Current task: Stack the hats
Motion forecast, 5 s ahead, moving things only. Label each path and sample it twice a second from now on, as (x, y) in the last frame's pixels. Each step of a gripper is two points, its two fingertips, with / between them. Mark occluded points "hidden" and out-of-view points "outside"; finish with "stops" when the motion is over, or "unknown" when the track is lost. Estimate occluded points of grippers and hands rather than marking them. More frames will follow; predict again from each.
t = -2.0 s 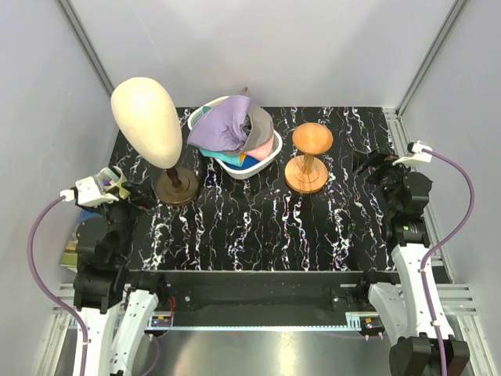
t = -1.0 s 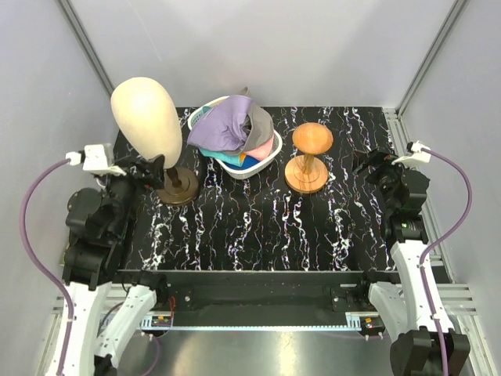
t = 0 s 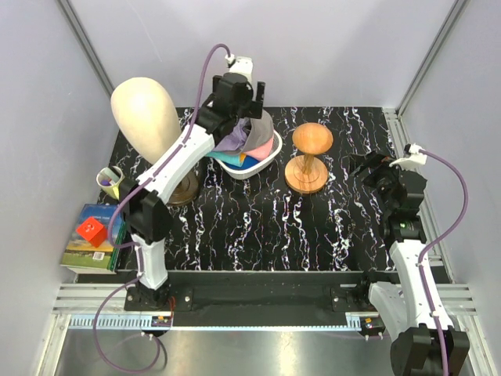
purple bucket hat: (222, 125) (222, 125) (223, 127) (229, 131) (238, 139) (244, 159) (246, 174) (248, 188) (250, 197) (251, 199) (252, 202)
robot's left gripper: (228, 99)/(256, 103) (229, 106)/(253, 109) (238, 115)/(244, 116) (232, 102)/(232, 102) (237, 105)/(238, 105) (248, 171)/(248, 172) (252, 182)/(252, 182) (250, 180)/(251, 180) (252, 179)/(252, 180) (255, 183)/(255, 183) (255, 185)/(255, 186)
robot's right gripper: (351, 154)/(373, 161) (346, 156)/(366, 163) (344, 155)/(364, 162) (340, 157)/(359, 164) (314, 149)/(333, 144) (274, 170)/(284, 148) (271, 195)/(275, 175) (268, 194)/(270, 181) (268, 190)/(272, 177) (266, 186)/(270, 171) (259, 192)/(261, 179)

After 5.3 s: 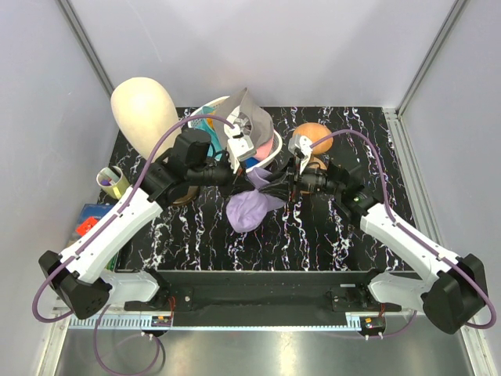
purple bucket hat: (252, 203) (258, 181) (271, 151) (292, 143) (309, 151) (311, 155) stops
robot's left gripper: (255, 186)/(255, 186) (233, 150)/(255, 170) (207, 153)/(235, 165) (202, 166)/(229, 177) (199, 162)/(227, 173) (199, 162)/(227, 173) (200, 162)/(228, 173) (223, 165)/(248, 181) (239, 134)/(264, 142) (242, 127)/(254, 128) (253, 119)/(253, 119)
robot's right gripper: (259, 189)/(261, 183) (261, 168)/(261, 168) (281, 130)/(281, 130) (305, 129)/(305, 129) (334, 137)/(334, 137) (337, 151)/(337, 151) (334, 159)/(335, 159) (332, 165)/(349, 175) (329, 163)/(349, 171) stops

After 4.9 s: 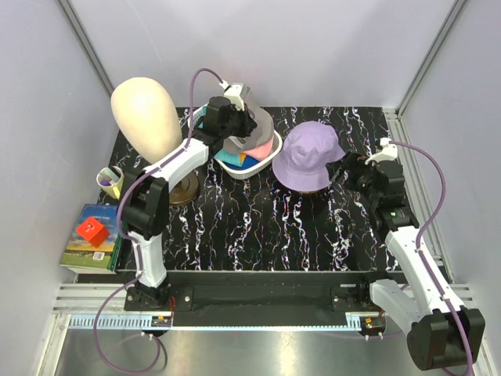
grey bucket hat: (244, 124) (247, 115) (255, 134) (257, 144) (256, 151) (260, 151) (304, 145) (306, 142) (308, 141) (308, 145) (308, 145)
pink bucket hat: (252, 142) (251, 137) hidden (248, 128) stops
robot's left gripper: (255, 123)/(255, 123) (247, 93)/(247, 93) (247, 105)/(247, 105) (249, 122)/(249, 122) (248, 128)/(248, 128) (251, 126)/(251, 126) (281, 122)/(281, 122) (287, 121)/(287, 121) (281, 120)/(281, 120) (277, 132)/(277, 132) (275, 135)/(276, 135)
robot's right gripper: (327, 164)/(348, 170) (319, 154)/(339, 153) (300, 150)/(311, 138) (284, 156)/(293, 141) (280, 156)/(284, 143) (286, 153)/(286, 153) (327, 139)/(327, 139) (328, 132)/(328, 132) (322, 119)/(322, 119) (312, 130)/(338, 124) (342, 142)/(360, 149)

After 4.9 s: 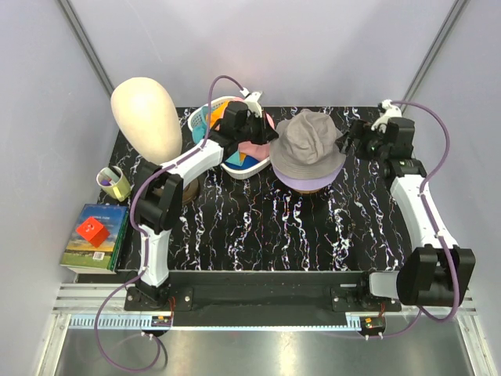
grey bucket hat: (308, 145) (308, 147) (307, 147) (307, 150) (309, 154) stops
teal hat: (214, 139) (214, 139) (214, 139) (214, 139) (214, 139) (214, 139) (214, 139) (214, 139) (214, 139) (213, 138) (206, 132)
robot's left gripper: (276, 134)/(276, 134) (274, 139)/(275, 139) (274, 140)/(274, 140) (276, 142)/(276, 142) (278, 143)/(278, 143) (282, 146)/(282, 146) (254, 123)/(279, 132) (226, 132)/(252, 137) (226, 149)/(244, 151) (231, 151)/(232, 151) (217, 140)/(217, 140)
robot's right gripper: (336, 141)/(358, 146) (342, 147)/(353, 155) (338, 147)/(342, 151) (340, 153)/(340, 153) (343, 164)/(343, 164) (347, 167)/(347, 167) (355, 160)/(371, 170) (360, 152)/(378, 162) (358, 155)/(375, 164) stops

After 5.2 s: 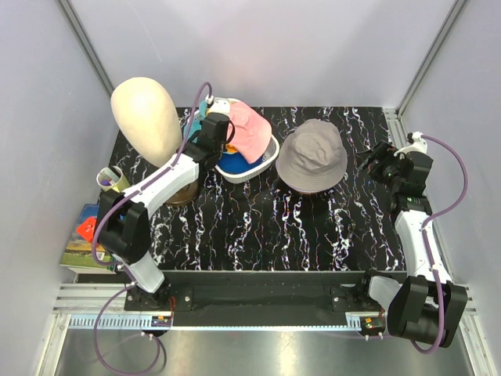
pink bucket hat: (247, 131) (247, 132) (246, 135) (247, 130) (252, 128) (258, 141) (273, 145) (301, 146) (319, 147) stops
robot's left gripper: (214, 137)/(214, 137) (235, 127)/(259, 138) (232, 131)/(246, 137) (237, 129)/(237, 129) (238, 115)/(238, 115) (244, 130)/(245, 130) (254, 134)/(254, 135) (298, 132)/(298, 132) (282, 119)/(305, 139) (253, 136)/(275, 146) (268, 139)/(282, 143)
robot's right gripper: (356, 155)/(373, 164) (355, 155)/(372, 164) (355, 155)/(372, 164) (353, 153)/(369, 161) (307, 127)/(321, 125) (276, 128)/(288, 125) (279, 129)/(279, 129) (324, 132)/(324, 132) (350, 141)/(350, 141) (345, 156)/(346, 157) (344, 158)/(347, 160)

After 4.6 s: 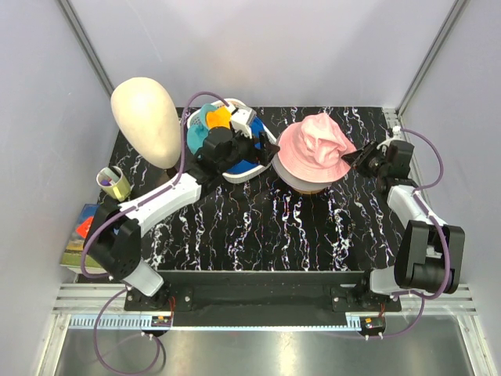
robot's left gripper: (260, 139)/(278, 146) (270, 145)/(284, 148) (276, 148)/(287, 149) (283, 145)/(285, 145) (284, 143)/(284, 143) (281, 144)/(281, 144) (275, 150)/(275, 150) (273, 152)/(273, 152) (273, 150)/(273, 150) stops
robot's right gripper: (344, 157)/(347, 159) (343, 158)/(347, 161) (343, 158)/(347, 161) (340, 158)/(349, 163) (342, 163)/(348, 168) (344, 166)/(344, 166) (348, 160)/(354, 163) (341, 154)/(350, 161) (340, 154)/(340, 154) (340, 164)/(340, 164) (338, 168)/(338, 168)

